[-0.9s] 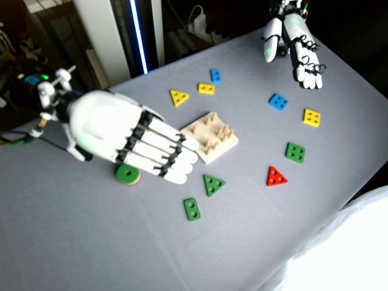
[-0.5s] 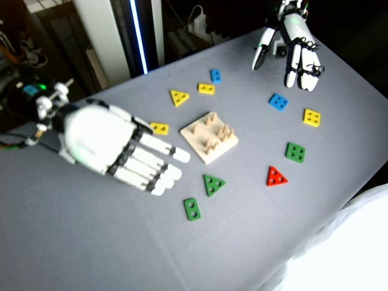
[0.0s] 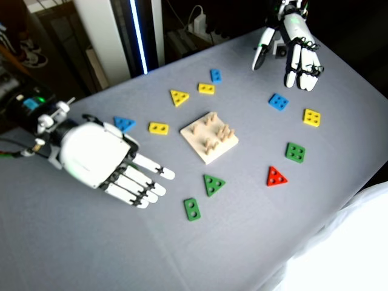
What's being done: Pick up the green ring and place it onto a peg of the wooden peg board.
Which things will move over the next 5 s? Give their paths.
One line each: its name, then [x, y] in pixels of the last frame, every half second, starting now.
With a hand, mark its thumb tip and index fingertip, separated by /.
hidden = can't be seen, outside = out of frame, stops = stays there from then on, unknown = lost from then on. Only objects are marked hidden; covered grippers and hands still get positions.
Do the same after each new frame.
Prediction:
green-topped ring stack: [129, 175] [129, 175] [129, 175] hidden hidden hidden hidden hidden hidden [201, 136] [201, 136]
left robot hand: [133, 155]/[174, 176] [125, 164]/[158, 181] [127, 162]/[153, 177] [155, 147]/[176, 157] [190, 121]/[213, 123] [189, 123]/[208, 123] [193, 122]/[211, 123] [192, 126]/[211, 126] [195, 125]/[217, 125] [192, 111]/[225, 115] [175, 84]/[233, 99]
right robot hand: [253, 69]/[289, 87] [254, 70]/[287, 87] [254, 70]/[288, 87] [255, 70]/[286, 87] [254, 70]/[285, 87] [253, 70]/[285, 88] [253, 69]/[286, 87] [253, 69]/[285, 87] [254, 69]/[285, 87] [256, 67]/[290, 83] [261, 60]/[306, 68]

